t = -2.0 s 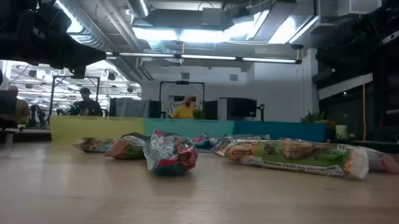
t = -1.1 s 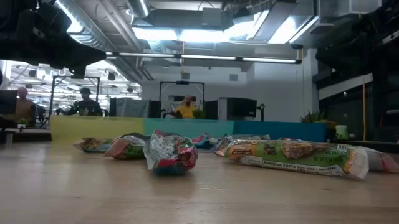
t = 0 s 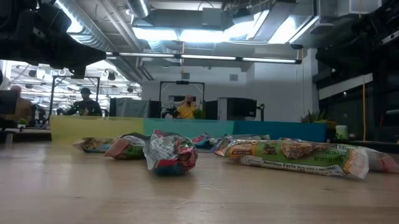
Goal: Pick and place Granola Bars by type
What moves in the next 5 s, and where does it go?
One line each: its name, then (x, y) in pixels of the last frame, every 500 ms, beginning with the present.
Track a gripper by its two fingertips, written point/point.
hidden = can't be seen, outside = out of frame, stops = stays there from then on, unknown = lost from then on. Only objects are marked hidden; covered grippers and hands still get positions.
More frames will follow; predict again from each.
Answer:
robot's left gripper: (106, 57)/(106, 57) (106, 57)/(106, 57) (106, 57)/(106, 57) (106, 57)/(106, 57) (110, 37)/(110, 37) (117, 3)/(117, 3) (166, 3)/(166, 2) (178, 55)/(183, 49) (164, 108)/(164, 109) (167, 139)/(166, 142) (166, 141)/(165, 143)
robot's right gripper: (316, 57)/(316, 57) (316, 57)/(316, 57) (316, 57)/(316, 57) (316, 57)/(316, 57) (316, 57)/(316, 57) (316, 27)/(316, 28) (304, 13)/(304, 13) (301, 7)/(298, 18) (293, 18)/(292, 30) stops

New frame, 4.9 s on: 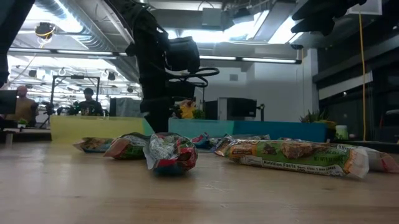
blue and pink granola bar: (183, 141) (186, 121) (213, 38) (178, 55) (144, 71) (119, 89) (110, 109) (102, 129) (100, 133) stops
robot's left gripper: (166, 141)/(165, 143) (171, 119)/(171, 119) (200, 44)/(200, 44) (145, 37)/(146, 37) (114, 41)/(115, 41) (107, 107)/(108, 107) (98, 118)/(99, 118) (99, 117)/(102, 117) (141, 77)/(144, 75) (156, 15)/(156, 8) (117, 48)/(116, 38)

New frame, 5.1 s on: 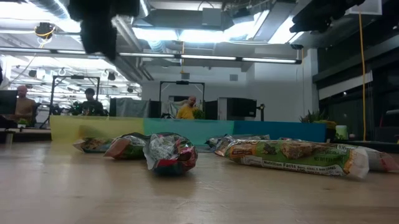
teal and white granola bar: (103, 145) (103, 145) (104, 145) (103, 142) (103, 137) (144, 44) (158, 25) (171, 50) (175, 103) (173, 133) hidden
robot's left gripper: (113, 61)/(113, 52) (104, 123)/(104, 120) (109, 151)/(108, 154) (108, 153)/(108, 156) (113, 140)/(112, 141) (159, 36)/(159, 35) (162, 26)/(163, 25) (187, 45)/(188, 45) (186, 110)/(187, 109) (184, 132)/(185, 132) (182, 129)/(186, 128)
robot's right gripper: (292, 22)/(289, 32) (291, 24)/(288, 34) (292, 22)/(288, 33) (293, 22)/(289, 33) (292, 22)/(289, 33) (292, 22)/(289, 33) (291, 25)/(287, 35) (289, 30)/(285, 39) stops

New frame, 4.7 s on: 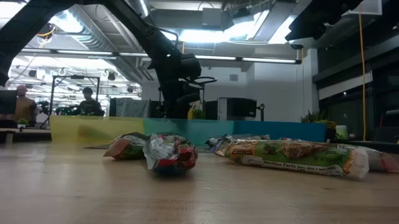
silver and blue granola bar: (239, 142) (239, 142) (239, 142) (239, 142) (239, 142) (239, 142) (239, 142) (241, 141) (237, 103) (238, 32) (259, 10)
robot's left gripper: (184, 132)/(185, 131) (184, 118)/(189, 116) (185, 60)/(187, 54) outside outside outside outside outside outside outside outside
robot's right gripper: (288, 30)/(285, 40) (289, 30)/(285, 39) (287, 42)/(279, 50) (267, 42)/(264, 52) (249, 72)/(251, 80) (252, 127)/(258, 130) (247, 149)/(254, 148) (249, 148)/(252, 148) (249, 119)/(250, 119) (246, 13)/(247, 15) (268, 0)/(269, 3)

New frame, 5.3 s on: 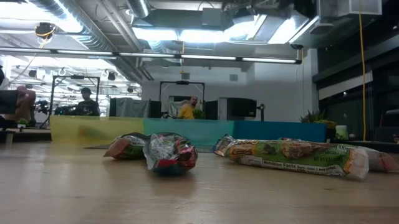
silver and blue granola bar: (274, 12) (286, 37) (272, 99) hidden hidden hidden hidden hidden hidden hidden hidden
red and green granola bar: (145, 146) (145, 146) (145, 146) (145, 146) (145, 146) (145, 146) (145, 146) (146, 146) (155, 146) (162, 146) (161, 145)
robot's left gripper: outside outside outside outside outside outside (147, 36)/(146, 30) (150, 104)/(150, 98) (157, 138)/(166, 132) (169, 137)/(183, 132) (164, 151)/(176, 148)
robot's right gripper: (277, 12)/(277, 14) (282, 35)/(283, 37) (278, 102)/(278, 102) (281, 128)/(282, 128) (280, 129)/(282, 129) (272, 100)/(275, 101) (260, 39)/(259, 42) (260, 33)/(259, 35) (260, 29)/(258, 31) stops

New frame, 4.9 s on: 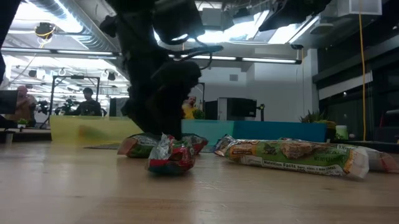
red and green granola bar: (162, 146) (159, 145) hidden hidden (134, 5) (132, 30) (111, 84) (98, 115) (100, 127) (102, 133) (102, 133)
robot's left gripper: (164, 148)/(176, 146) (167, 151)/(172, 150) (210, 53)/(212, 51) outside (170, 11)/(171, 10) (146, 30)/(147, 30) (117, 92)/(118, 92) (101, 114)/(102, 114) (101, 117)/(104, 118) (124, 102)/(127, 102) (166, 50)/(168, 47)

